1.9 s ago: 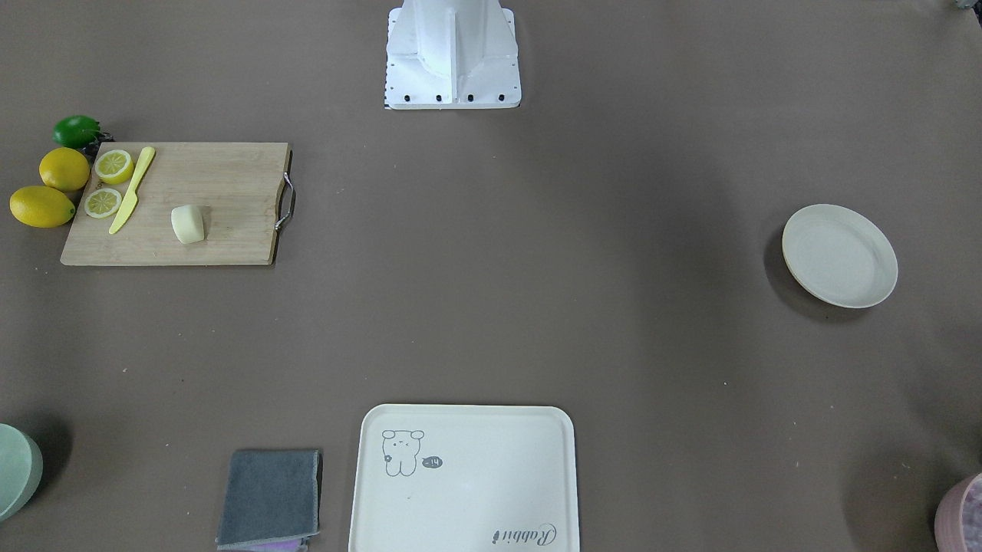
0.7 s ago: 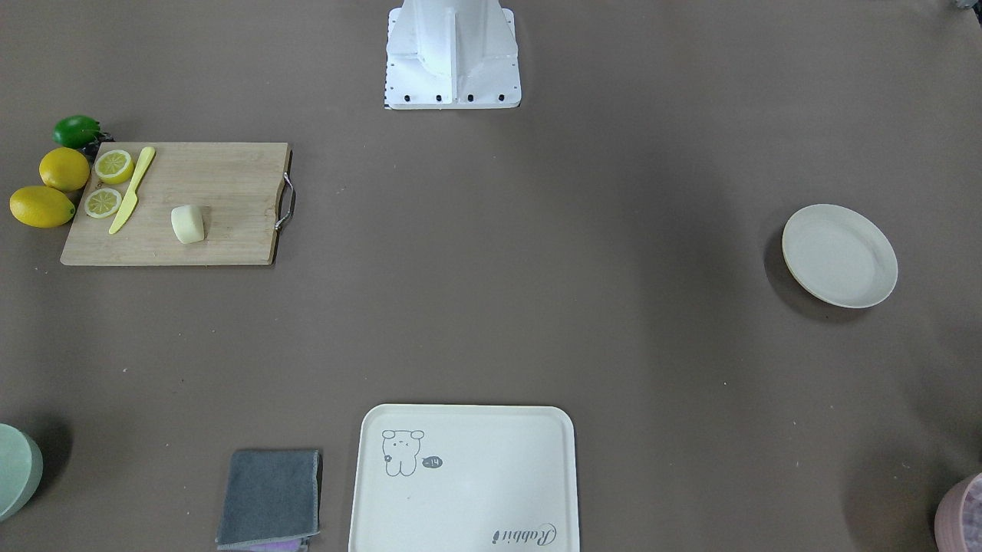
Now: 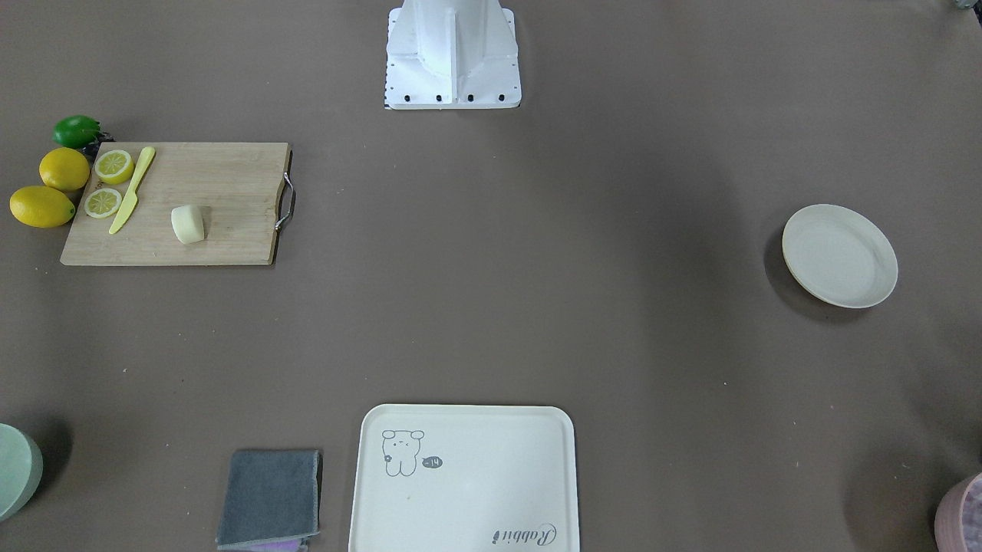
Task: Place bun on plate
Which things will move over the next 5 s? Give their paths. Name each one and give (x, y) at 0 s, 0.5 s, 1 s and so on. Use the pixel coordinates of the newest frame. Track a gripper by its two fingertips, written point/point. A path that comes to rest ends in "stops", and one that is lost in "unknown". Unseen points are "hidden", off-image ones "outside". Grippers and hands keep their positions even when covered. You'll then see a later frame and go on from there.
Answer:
round white plate: (839, 256) (839, 256) (839, 256) (838, 255) (836, 251) (833, 248) (826, 254) (776, 285) (693, 289) (583, 268) (474, 246)
robot's left gripper: outside outside/(971, 285) (948, 284)/(896, 265) (930, 284)/(887, 264) (903, 284)/(869, 266) (882, 277)/(877, 275) (882, 284)/(879, 282) (876, 308)/(873, 306) (750, 317)/(747, 316) (583, 293)/(581, 292) (513, 265)/(510, 263)

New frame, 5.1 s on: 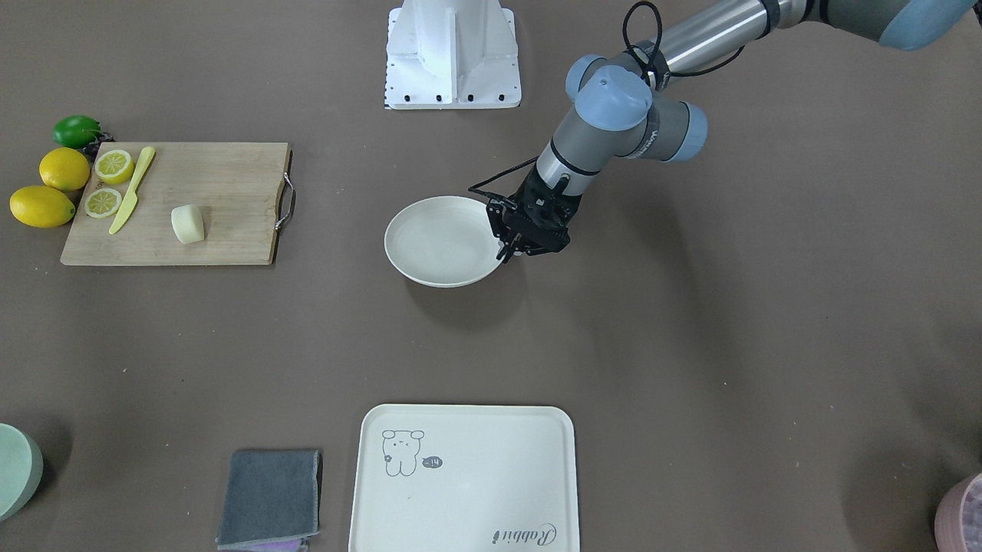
small pale bun: (187, 224) (187, 224) (187, 224) (187, 224) (187, 224) (187, 224) (187, 224) (188, 224) (191, 225) (194, 226) (248, 227)
robot's left gripper: (507, 259)/(504, 258) (512, 256)/(487, 241) (585, 284)/(532, 257) (756, 304)/(700, 280) (918, 321)/(859, 296) (959, 324)/(896, 296) (975, 321)/(909, 290) outside/(924, 275) outside/(931, 274) outside/(933, 264) outside/(923, 258)
robot's right gripper: outside outside outside (1, 310)/outside (106, 265)/(28, 288) (157, 222)/(94, 244) (203, 211)/(147, 233) (208, 218)/(154, 238) (215, 222)/(176, 234) (203, 230)/(194, 233) (236, 249)/(226, 253)

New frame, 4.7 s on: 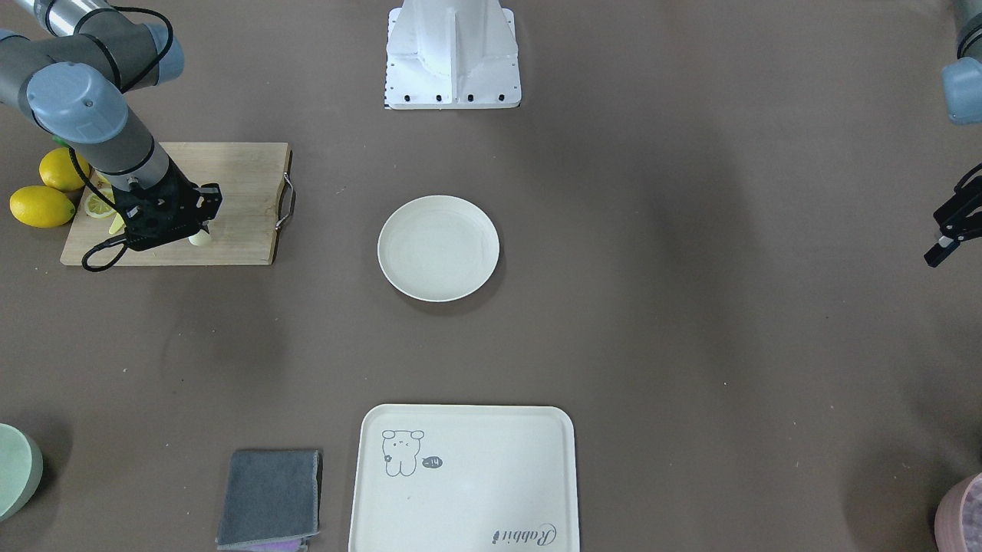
small pale bun: (195, 227) (285, 226) (376, 226) (430, 228) (438, 234) (435, 243) (447, 256) (454, 264) stops
robot's left gripper: outside/(932, 263) (976, 279)/(912, 249) (966, 276)/(905, 246) (967, 288)/(907, 259) (969, 292)/(909, 264) (969, 295)/(910, 267) (976, 304)/(914, 276) outside/(939, 287) outside outside outside
robot's right gripper: (209, 236)/(200, 239) (282, 249)/(274, 252) (401, 230)/(394, 233) (443, 242)/(437, 245) (459, 235)/(434, 248) (473, 224)/(422, 248) (460, 235)/(408, 259) (385, 271)/(323, 296) (246, 300)/(171, 325) (69, 314)/outside outside

